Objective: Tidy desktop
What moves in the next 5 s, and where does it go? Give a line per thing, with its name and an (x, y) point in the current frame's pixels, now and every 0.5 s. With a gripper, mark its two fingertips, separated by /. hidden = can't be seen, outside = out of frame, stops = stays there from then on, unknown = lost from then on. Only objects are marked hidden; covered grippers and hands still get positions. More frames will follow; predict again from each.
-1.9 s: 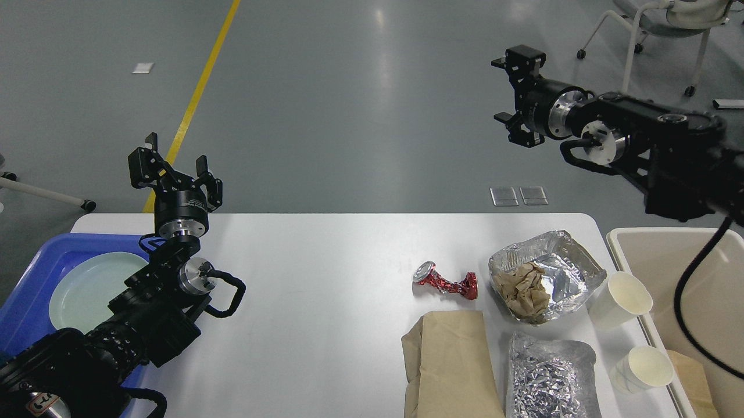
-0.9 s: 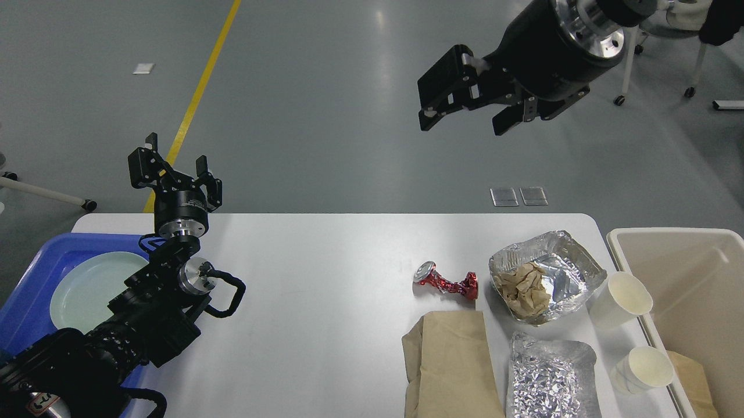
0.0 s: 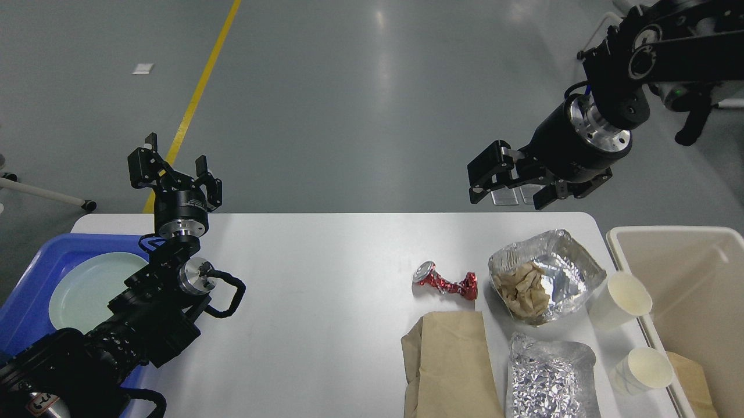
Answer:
white paper cup: (621, 301) (621, 301) (621, 301) (621, 301) (622, 302) (640, 254) (635, 217) (606, 199) (582, 184) (682, 237) (686, 302)
robot's right gripper: (474, 197)/(532, 204) (523, 220)/(571, 229) (562, 238)/(613, 243) (584, 286)/(631, 285) (614, 300)/(614, 300) (622, 282)/(622, 282) (623, 152)/(623, 152) (539, 91)/(539, 91) (564, 161)/(564, 161) (710, 228)/(710, 228) (683, 243)/(743, 237)

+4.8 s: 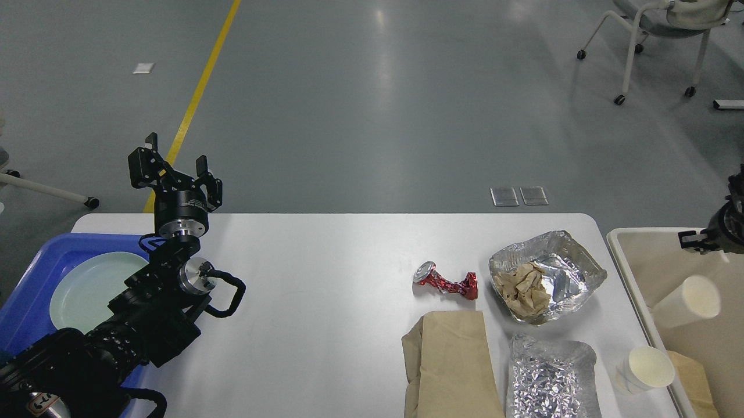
white paper cup: (642, 370) (642, 370) (642, 370) (642, 370) (642, 370) (642, 370) (642, 370) (635, 368) (624, 326) (602, 201) (583, 123)
robot's right gripper: (689, 249)/outside (652, 201)/(711, 197) (554, 155)/(613, 161) (561, 179)/(618, 193) (592, 256)/(642, 283) (598, 332)/(646, 361) (596, 343)/(642, 368) (615, 360)/(615, 360) (604, 342)/(604, 342) (601, 181)/(601, 181) (522, 34)/(522, 34)

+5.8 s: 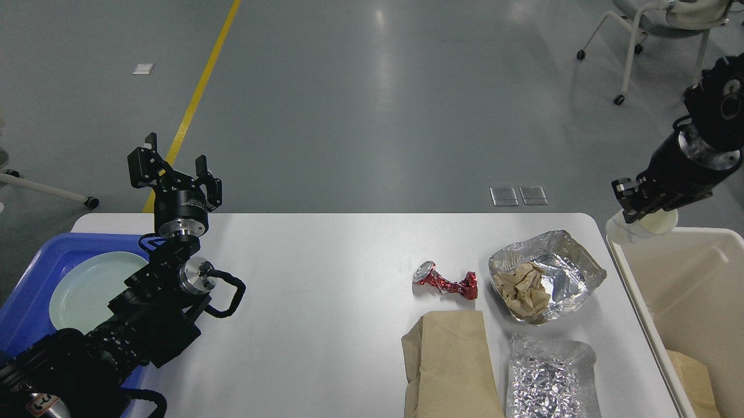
foil tray with crumpled brown paper: (545, 276) (545, 276) (545, 276) (545, 276) (545, 276) (545, 276) (545, 276) (545, 276) (542, 278) (541, 279) (537, 246)
robot's right gripper: (628, 217)/(628, 217) (717, 262)/outside (713, 264)/outside (609, 205)/(665, 213) (512, 125)/(571, 134) (507, 170)/(561, 176) (571, 248)/(621, 259) (568, 266)/(610, 286) (582, 291)/(597, 298) (582, 299)/(582, 299) (579, 272)/(579, 272)

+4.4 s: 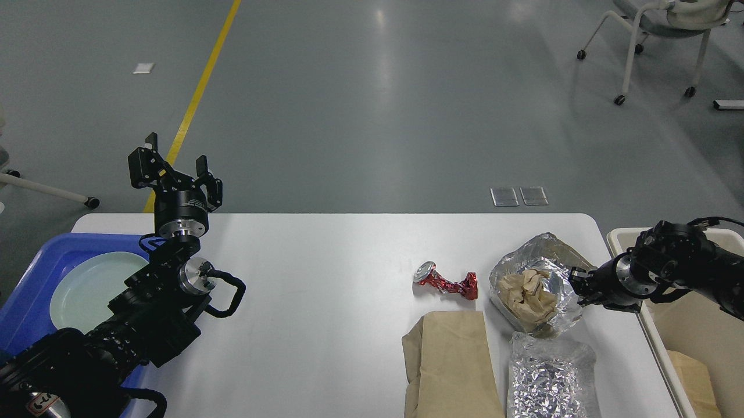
foil tray with crumpled brown paper: (542, 284) (538, 251) (533, 206) (476, 165) (445, 152) (517, 178) (615, 239) (651, 304) (677, 354) stops
robot's right gripper: (582, 299)/(582, 299) (578, 277)/(578, 277) (583, 219)/(583, 219) (532, 160)/(532, 160) (494, 119)/(494, 119) (569, 139)/(569, 139) (683, 223)/(683, 223) outside (739, 229)/outside (627, 214)/(684, 229) (507, 223)/(563, 236)

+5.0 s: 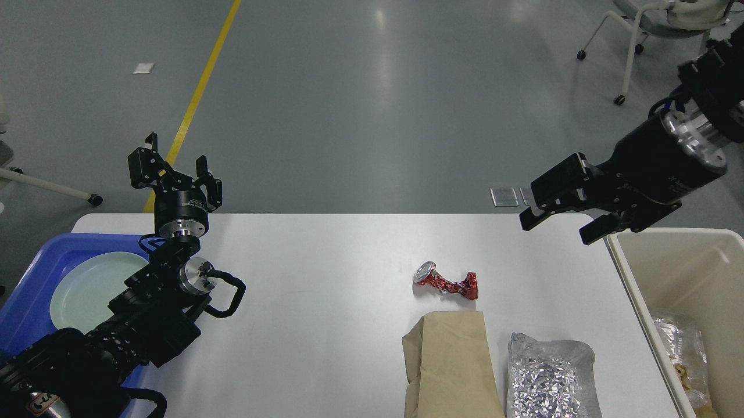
brown paper bag: (451, 370) (451, 370) (451, 370) (451, 370) (457, 375) (455, 372) (440, 327) (470, 256) (580, 218) (684, 250) (687, 300)
robot's right gripper: (514, 223)/(570, 236) (426, 243)/(483, 253) (406, 286)/(453, 287) (409, 320)/(448, 310) (440, 334)/(440, 334) (434, 324)/(434, 324) (400, 258)/(400, 258) (389, 78)/(389, 78) (571, 141)/(571, 141) (701, 193)/(711, 192) (680, 206)/(740, 199)

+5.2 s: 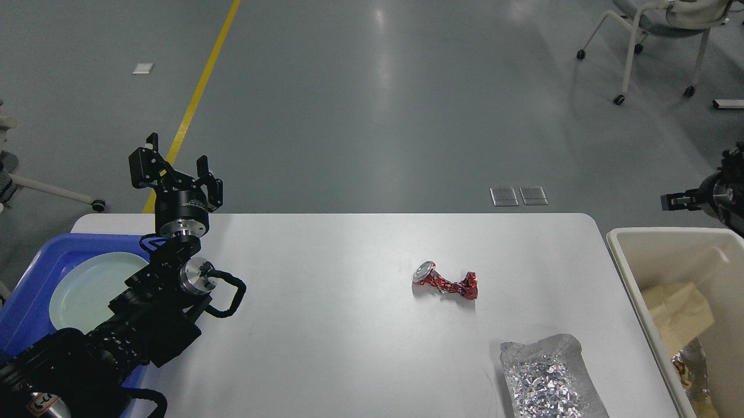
brown paper bag: (677, 318) (688, 345) stops
flat crinkled foil sheet: (551, 382) (551, 382) (551, 382) (551, 382) (551, 382) (552, 381) (547, 375) (547, 374) (544, 367) (529, 332) (460, 229)
robot's right gripper: (677, 201)/(737, 195) (574, 208)/(627, 212) (454, 231)/(511, 246) (474, 272)/(527, 267) (516, 331)/(560, 315) (537, 355)/(578, 337) (552, 352)/(592, 334) (568, 338)/(609, 322) (577, 348)/(603, 339) (587, 341)/(587, 341) (566, 284)/(566, 284)

